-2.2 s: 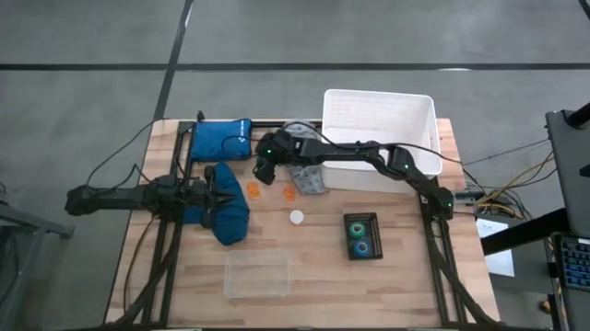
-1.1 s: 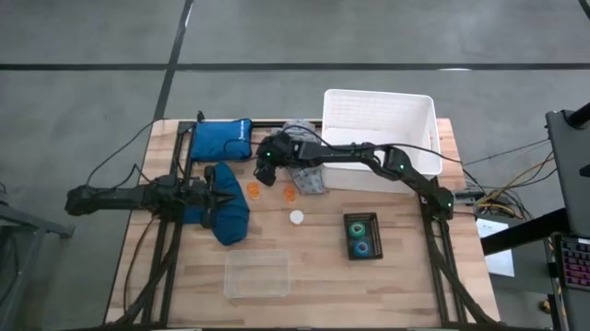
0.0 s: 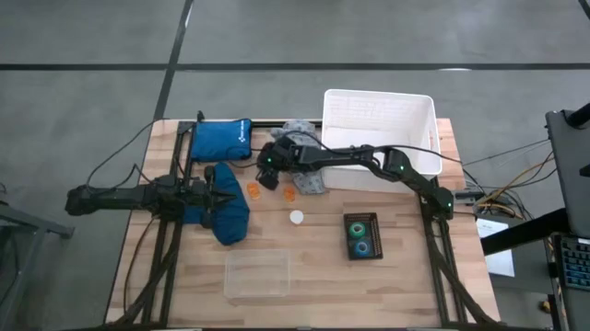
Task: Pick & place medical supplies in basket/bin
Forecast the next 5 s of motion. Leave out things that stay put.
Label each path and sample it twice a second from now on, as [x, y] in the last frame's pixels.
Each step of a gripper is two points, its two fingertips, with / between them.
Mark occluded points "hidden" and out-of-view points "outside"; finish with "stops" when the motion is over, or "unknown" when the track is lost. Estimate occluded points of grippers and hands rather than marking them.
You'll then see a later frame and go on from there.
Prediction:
dark tape roll: hidden [263, 160] [260, 160] hidden [260, 160] [261, 162] [263, 171] [263, 185] [261, 191] stops
right gripper: [265, 153]/[260, 165] [266, 154]/[263, 165] [266, 156]/[263, 165] [265, 153]/[261, 163] [265, 151]/[261, 162] [267, 155]/[262, 165] [267, 165]/[264, 175] [267, 177]/[265, 188] [266, 181]/[265, 191] [265, 183]/[263, 195] [263, 185]/[261, 201]

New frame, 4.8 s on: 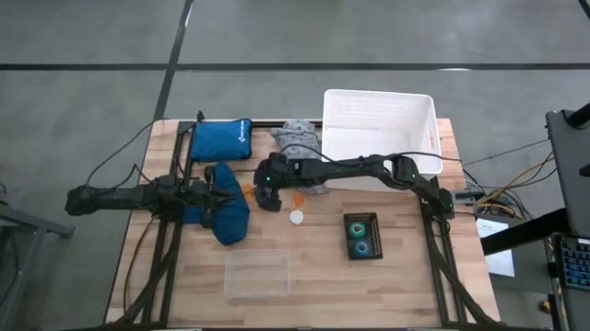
right gripper: [264, 184]/[262, 197] [262, 186]/[261, 208] [261, 186]/[260, 208] [262, 186]/[261, 205] [262, 186]/[261, 203] [262, 187]/[261, 202] [261, 187]/[260, 201] [267, 186]/[265, 200] [292, 183]/[288, 196] [328, 191]/[323, 202] [348, 202]/[343, 213]

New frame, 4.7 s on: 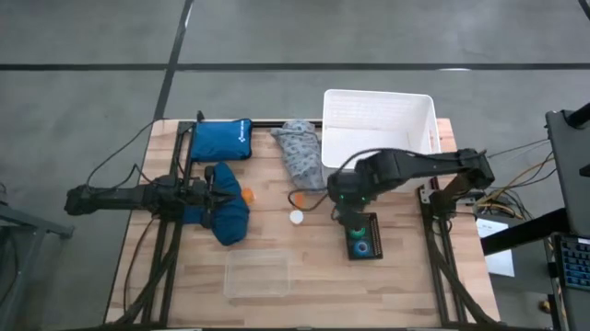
right gripper: [344, 196]/[338, 207] [351, 205]/[346, 217] [358, 215]/[354, 227] [361, 220]/[356, 232] [360, 222]/[355, 234] [360, 223]/[355, 235] [359, 223]/[354, 235] [360, 222]/[356, 234] [362, 220]/[359, 232] [364, 223]/[360, 235] [365, 224]/[361, 238]

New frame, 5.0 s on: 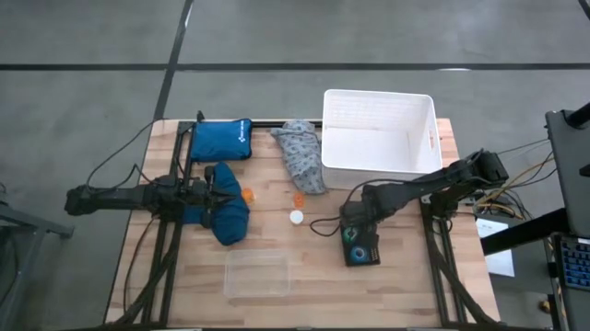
right gripper: [365, 224]/[361, 238] [348, 215]/[346, 232] [331, 205]/[330, 226] [312, 199]/[313, 218] [296, 194]/[297, 213] [293, 198]/[295, 216] [294, 204]/[296, 223] [294, 207]/[295, 226] [295, 209]/[296, 225] [296, 210]/[297, 224] [292, 217]/[294, 230]

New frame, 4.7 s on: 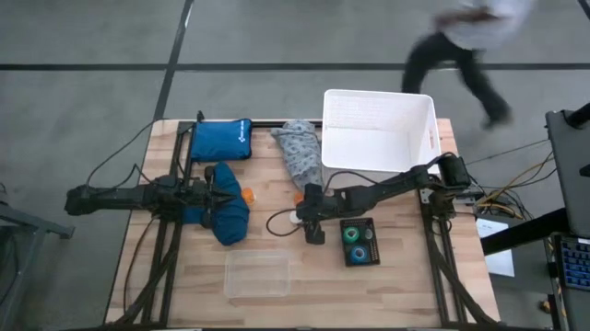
white round cap: [297, 217] [291, 228] [285, 240] [279, 251] [269, 263] [268, 264] hidden hidden [269, 266] stops
right gripper: [296, 211]/[297, 223] [290, 222]/[292, 235] [284, 233]/[287, 246] [277, 244]/[282, 257] [267, 257]/[272, 269] [266, 257]/[271, 270] [267, 258]/[272, 272] [265, 257]/[272, 275] [274, 247]/[279, 266] [282, 225]/[284, 243] [290, 203]/[289, 221]

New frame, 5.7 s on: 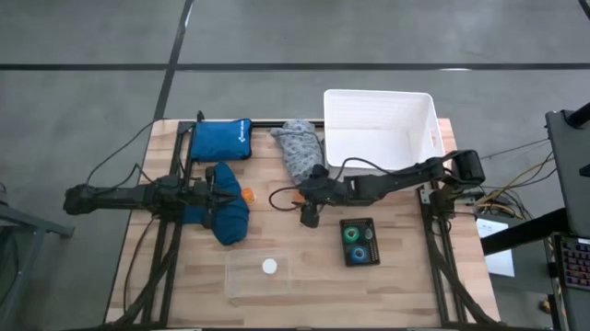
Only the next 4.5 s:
orange pill bottle: [299, 200] [299, 200] [299, 200] hidden hidden [299, 200] hidden hidden hidden [283, 231]
right gripper: [297, 186]/[292, 203] [289, 189]/[283, 206] [295, 190]/[285, 207] [294, 187]/[284, 201] [298, 189]/[287, 200] [302, 193]/[291, 204] [303, 195]/[292, 204] [301, 194]/[291, 203] [293, 199]/[285, 211] [278, 221]/[277, 237]

